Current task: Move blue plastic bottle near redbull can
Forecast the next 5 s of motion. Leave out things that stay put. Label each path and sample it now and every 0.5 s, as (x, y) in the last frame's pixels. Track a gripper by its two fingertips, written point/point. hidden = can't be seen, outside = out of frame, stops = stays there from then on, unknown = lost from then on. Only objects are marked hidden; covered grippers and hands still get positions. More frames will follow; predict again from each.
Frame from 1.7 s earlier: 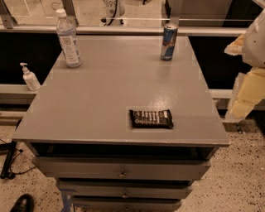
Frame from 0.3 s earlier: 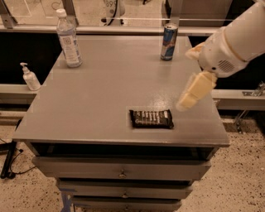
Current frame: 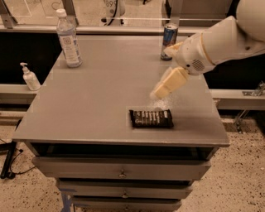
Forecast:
clear plastic water bottle: (69, 41) (69, 41) (69, 41) (69, 41) (69, 41) (69, 41) (69, 41) (69, 41) (69, 41) (62, 42) (79, 45)
robot gripper: (152, 96)/(164, 51) (150, 95)/(163, 51) (138, 91)/(154, 48) (118, 77)/(139, 39) (102, 69)/(124, 35) (89, 64)/(112, 33) (77, 63)/(102, 34) (66, 63)/(90, 35) (53, 60)/(75, 37) (52, 55)/(63, 40) (70, 56)/(79, 43)

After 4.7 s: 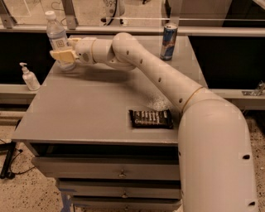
clear plastic water bottle: (60, 43) (88, 45) (117, 48) (148, 51) (188, 50) (204, 42) (207, 35) (200, 34) (193, 34) (188, 35) (187, 37)
robot gripper: (51, 53)/(59, 41) (79, 57)/(89, 44) (108, 60)/(118, 46) (138, 64)/(150, 50) (174, 62)/(189, 50) (189, 53)/(205, 43) (193, 46)/(208, 37) (186, 44)/(201, 36) (180, 44)/(195, 36) (176, 44)/(190, 36) (174, 46)/(188, 37)

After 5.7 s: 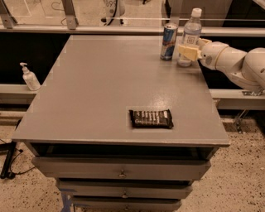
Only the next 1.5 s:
robot gripper: (178, 48)/(192, 39) (174, 55)/(201, 39) (180, 61)/(213, 40) (188, 65)/(221, 41)

